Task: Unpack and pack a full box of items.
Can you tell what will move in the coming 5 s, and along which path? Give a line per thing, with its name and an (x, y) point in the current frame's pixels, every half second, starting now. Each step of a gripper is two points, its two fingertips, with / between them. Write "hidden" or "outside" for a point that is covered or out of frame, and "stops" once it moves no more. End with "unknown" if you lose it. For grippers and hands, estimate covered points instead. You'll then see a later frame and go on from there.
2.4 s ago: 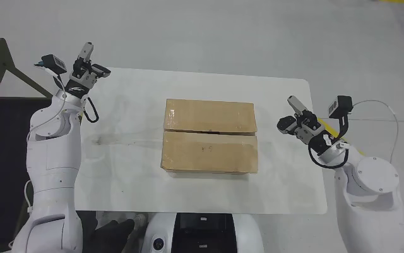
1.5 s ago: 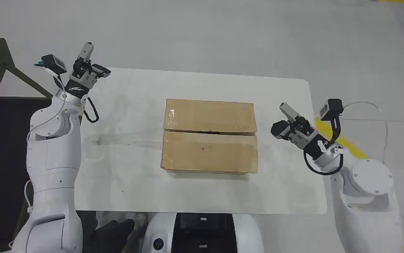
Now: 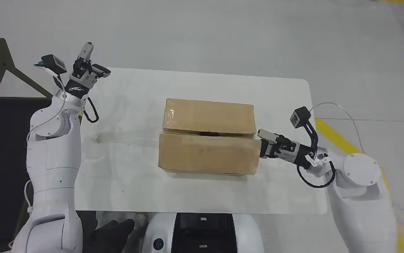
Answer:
robot's right gripper: (259, 131)/(255, 146) (258, 142)/(251, 154) (240, 164)/(240, 171) (222, 185)/(233, 189) (219, 194)/(235, 200) (218, 194)/(239, 202) (221, 188)/(244, 198) (221, 183)/(243, 195) (230, 170)/(244, 183) (260, 149)/(261, 164) (285, 136)/(280, 150)

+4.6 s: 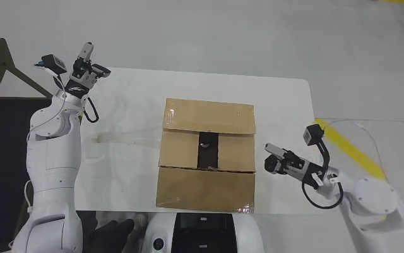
robot's left gripper: (106, 63)/(89, 43) (106, 63)/(89, 43) (106, 63)/(89, 43) (113, 65)/(95, 45) (144, 89)/(118, 76) (159, 109)/(132, 100) (160, 111)/(135, 104) (166, 125)/(139, 118) (181, 148)/(162, 141) (175, 142)/(162, 133) (176, 127)/(161, 114)
robot's right gripper: (267, 145)/(266, 161) (287, 135)/(281, 148) stops

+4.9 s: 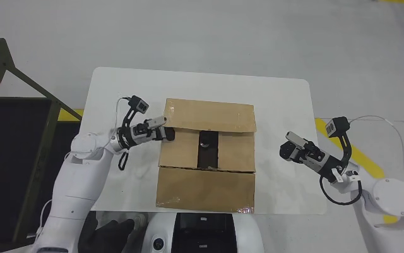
robot's left gripper: (176, 131)/(163, 119) (177, 111)/(157, 94) (183, 91)/(165, 71) (186, 77)/(174, 54) (188, 77)/(187, 53) (182, 84)/(190, 63) (177, 79)/(185, 58) (165, 65)/(162, 44) (135, 86)/(127, 74) (119, 90)/(105, 77) (119, 90)/(105, 77)

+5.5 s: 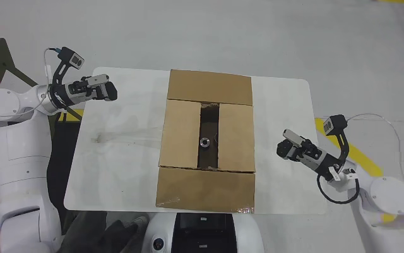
robot's left gripper: (119, 90)/(105, 77) (119, 90)/(105, 77) (119, 90)/(105, 77) (119, 90)/(105, 77) (119, 90)/(105, 77) (119, 90)/(105, 77) (119, 90)/(105, 77) (119, 90)/(105, 77) (120, 85)/(105, 72) (143, 79)/(127, 63) (149, 85)/(143, 70)
robot's right gripper: (285, 131)/(279, 145) (232, 138)/(238, 147) (199, 142)/(212, 152) (186, 141)/(203, 152) (180, 142)/(196, 155) (179, 139)/(192, 153) (170, 146)/(182, 154) (151, 154)/(166, 156) (134, 164)/(153, 162) (122, 171)/(145, 166) (119, 175)/(142, 170)

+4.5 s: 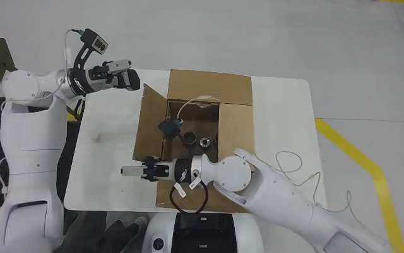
robot's left gripper: (143, 79)/(127, 63) (149, 85)/(143, 70) (141, 93)/(137, 77) (147, 105)/(150, 92) (154, 108)/(162, 99) (148, 101)/(155, 90) (154, 99)/(166, 90) (171, 103)/(188, 97) (182, 107)/(202, 101) (183, 107)/(203, 101) (205, 118)/(230, 113)
robot's right gripper: (122, 171)/(145, 166) (119, 175)/(142, 170) (137, 156)/(154, 160) (168, 150)/(179, 157) (206, 146)/(207, 154) (226, 147)/(223, 157) (247, 147)/(239, 158) (260, 155)/(248, 164) (264, 160)/(249, 169) stops

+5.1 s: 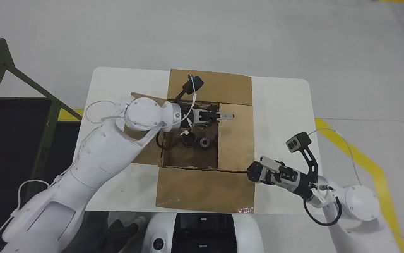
robot's left gripper: (208, 120)/(234, 116) (217, 119)/(244, 113) (222, 116)/(248, 109) (217, 119)/(244, 112) (221, 112)/(244, 100) (221, 112)/(244, 100) (213, 108)/(233, 94) (209, 108)/(228, 94) (217, 113)/(239, 100) (230, 109)/(251, 96) (245, 105)/(266, 93)
robot's right gripper: (262, 159)/(248, 169) (263, 165)/(249, 174) (259, 168)/(246, 176) (261, 152)/(248, 164) (267, 96)/(254, 121) (266, 96)/(253, 122) (266, 96)/(253, 122) (273, 96)/(260, 121) (291, 111)/(279, 135) (272, 128)/(268, 148) (253, 152)/(254, 166)

